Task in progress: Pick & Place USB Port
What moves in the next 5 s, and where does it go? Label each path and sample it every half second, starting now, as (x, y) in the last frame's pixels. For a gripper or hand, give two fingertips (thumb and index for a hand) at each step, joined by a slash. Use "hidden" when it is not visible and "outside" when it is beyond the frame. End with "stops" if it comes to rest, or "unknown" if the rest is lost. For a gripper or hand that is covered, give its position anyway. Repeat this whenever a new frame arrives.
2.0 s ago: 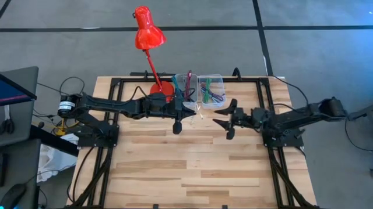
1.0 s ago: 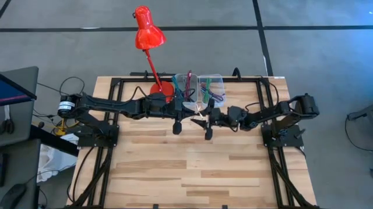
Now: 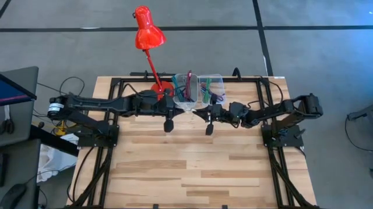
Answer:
white USB cable: (192, 109) (195, 100) (205, 91) (212, 86) (212, 88) (208, 89) stops
robot's left gripper: (186, 110)/(186, 111) (185, 108)/(185, 113) (176, 110)/(176, 115) (172, 113)/(172, 117) (172, 113)/(172, 118) (172, 114)/(171, 118) (172, 113)/(172, 117) (174, 111)/(174, 115) (174, 108)/(174, 113) (166, 112)/(166, 117) (159, 120)/(158, 125)
robot's right gripper: (193, 111)/(193, 111) (195, 106)/(195, 106) (209, 95)/(209, 95) (218, 88)/(218, 88) (217, 90)/(218, 89) (215, 88)/(217, 87) (213, 92)/(214, 90) (214, 92)/(214, 90) (214, 92)/(214, 90) (214, 99)/(215, 96) (227, 108)/(227, 105)

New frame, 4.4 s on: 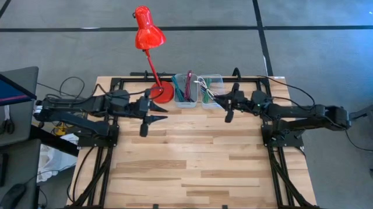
robot's left gripper: (168, 111)/(168, 116) (160, 119)/(159, 124) (150, 121)/(149, 126) (137, 119)/(136, 124) (128, 119)/(127, 124) (130, 122)/(129, 127) (135, 125)/(133, 130) (139, 128)/(138, 132) (136, 130)/(135, 135) (137, 140)/(134, 145) (140, 138)/(138, 143)
robot's right gripper: (213, 99)/(214, 97) (223, 107)/(223, 104) (238, 109)/(238, 107) (251, 112)/(251, 110) (253, 113)/(252, 111) (253, 115)/(253, 112) (254, 114)/(253, 111) (252, 116)/(252, 114) (243, 119)/(243, 117) (241, 125)/(241, 123) (240, 128)/(240, 125)

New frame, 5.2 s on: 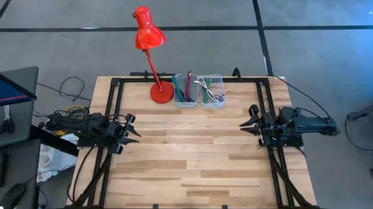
human hand: outside outside outside outside outside outside outside outside (2, 188)/(12, 186) (1, 191)/(7, 187) (2, 196)/(13, 187)
robot's right gripper: (241, 128)/(240, 126) (241, 130)/(240, 127) (237, 133)/(236, 131) stops

